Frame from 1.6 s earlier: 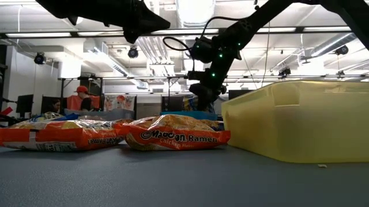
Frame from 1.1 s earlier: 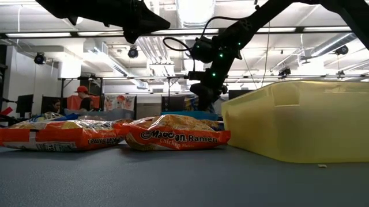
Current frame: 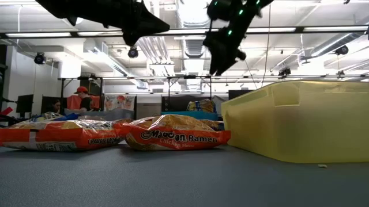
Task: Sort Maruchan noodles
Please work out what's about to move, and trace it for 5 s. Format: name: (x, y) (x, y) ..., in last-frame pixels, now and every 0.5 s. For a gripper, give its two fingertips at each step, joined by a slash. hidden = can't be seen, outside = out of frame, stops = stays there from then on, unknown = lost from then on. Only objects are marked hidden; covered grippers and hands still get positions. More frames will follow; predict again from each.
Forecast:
red beef ramen packet: (137, 128) (137, 128) (137, 128) (137, 128) (137, 128) (137, 128) (137, 128) (137, 128) (137, 128) (137, 111) (151, 126)
robot's left gripper: (168, 28)/(168, 28) (166, 33)/(166, 33) (149, 62)/(149, 62) (137, 71)/(137, 71) (127, 100)/(127, 100) (127, 106)/(130, 109) (128, 118)/(130, 124) (128, 124)/(130, 131) (129, 127)/(129, 127) (137, 81)/(137, 81) (149, 50)/(149, 50)
robot's right gripper: (212, 73)/(217, 74) (225, 60)/(230, 64) (235, 66)/(240, 72) (240, 59)/(243, 67) (242, 65)/(245, 73) (242, 65)/(245, 73) (242, 65)/(245, 73) (241, 64)/(244, 72) (241, 64)/(244, 73) (242, 64)/(244, 72) (245, 63)/(246, 72)

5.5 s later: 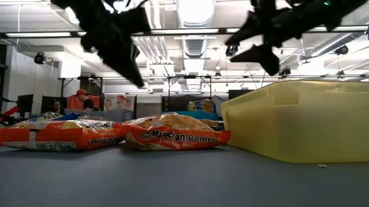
red beef ramen packet: (151, 126) (151, 126) (151, 126) (150, 125) (150, 124) (150, 124) (149, 126) (149, 124) (157, 108) (188, 71) (242, 59)
robot's left gripper: (141, 87)/(141, 87) (137, 111)/(137, 111) (134, 116)/(134, 116) (128, 125)/(128, 125) (122, 131)/(122, 131) (123, 131)/(123, 131) (123, 131)/(123, 131) (124, 130)/(124, 130) (126, 101)/(125, 101) (132, 59)/(131, 58) (137, 52)/(137, 51)
robot's right gripper: (225, 45)/(229, 59) (193, 72)/(203, 84) (172, 97)/(185, 107) (171, 103)/(184, 112) (169, 102)/(182, 110) (163, 114)/(177, 122) (152, 120)/(164, 128) (155, 119)/(156, 119) (164, 97)/(164, 97) (189, 57)/(189, 57) (242, 33)/(242, 33)

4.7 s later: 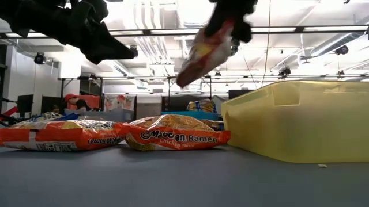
red beef ramen packet: (206, 54) (256, 63) (266, 78) (263, 78) (260, 78) (259, 77) (258, 75) (258, 77) (259, 80) (260, 83) (260, 83)
robot's left gripper: (134, 56)/(134, 55) (138, 52)/(138, 51) (139, 51)/(139, 50) (139, 51)/(139, 50) (139, 51)/(139, 50) (139, 51)/(139, 50) (140, 49)/(140, 48) (140, 49)/(140, 47) (140, 48)/(140, 47) (156, 41)/(156, 40) (192, 34)/(192, 32)
robot's right gripper: (209, 36)/(209, 36) (264, 51)/(264, 51) (273, 72)/(273, 72) (272, 71)/(272, 71) (271, 68)/(271, 68) (270, 67)/(270, 67) (262, 63)/(255, 62) (281, 67)/(281, 67) (271, 62)/(271, 62) (275, 47)/(275, 47) (309, 42)/(309, 42)

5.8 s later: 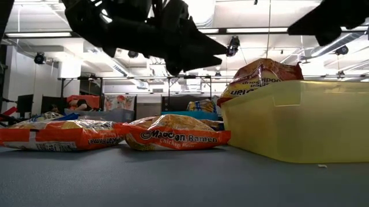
robot's left gripper: (220, 61)/(224, 52) (228, 72)/(234, 60) (229, 78)/(236, 68) (234, 84)/(240, 74) (241, 85)/(246, 75) (240, 77)/(243, 68) (233, 83)/(234, 75) (227, 92)/(229, 85) stops
robot's right gripper: (290, 31)/(290, 31) (300, 38)/(298, 44) (311, 69)/(309, 82) (290, 81)/(291, 91) (282, 76)/(282, 82) (276, 62)/(276, 62) (273, 61)/(273, 61) (271, 68)/(271, 68) (272, 62)/(272, 62) (275, 65)/(273, 64) (271, 43)/(268, 45)

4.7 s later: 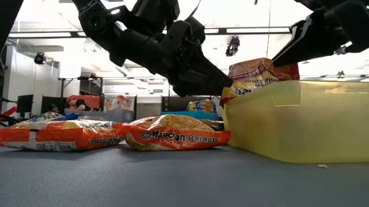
red beef ramen packet: (261, 84) (262, 82) (262, 82) (265, 95) (266, 100) (269, 103) (277, 103) (276, 104) (280, 109) (285, 112) (285, 112)
robot's left gripper: (227, 91)/(229, 83) (230, 86)/(231, 78) (231, 85)/(232, 76) (229, 86)/(229, 77) (208, 70)/(208, 65) (204, 61)/(204, 56) (204, 61)/(204, 56) (202, 59)/(201, 53) (197, 50)/(196, 43) (196, 51)/(195, 45) (193, 54)/(191, 48)
robot's right gripper: (275, 64)/(273, 64) (255, 31)/(255, 36) (233, 53)/(233, 53) (245, 84)/(245, 84) (244, 94)/(244, 94) (245, 99)/(245, 99) (244, 110)/(244, 110) (265, 70)/(265, 70) (270, 120)/(270, 120) (261, 97)/(261, 97) (256, 113)/(256, 113)

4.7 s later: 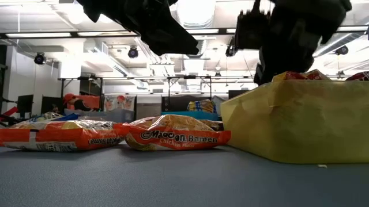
orange chicken ramen packet: (172, 133) (172, 133) (172, 133) (172, 133) (172, 133) (172, 133) (174, 132) (173, 128) (169, 122) (167, 122) (166, 127)
robot's left gripper: (196, 51)/(195, 44) (189, 50)/(186, 43) (168, 43)/(164, 38) (152, 74)/(149, 69) (156, 93)/(151, 88) (158, 110)/(155, 104) (156, 125)/(152, 118) (159, 138)/(156, 128) (161, 125)/(161, 125) (165, 54)/(165, 54) (154, 76)/(153, 74)
robot's right gripper: (258, 109)/(258, 109) (258, 88)/(258, 88) (251, 62)/(251, 62) (231, 68)/(231, 68) (230, 57)/(230, 57) (235, 49)/(235, 49) (238, 60)/(238, 60) (240, 61)/(240, 61) stops

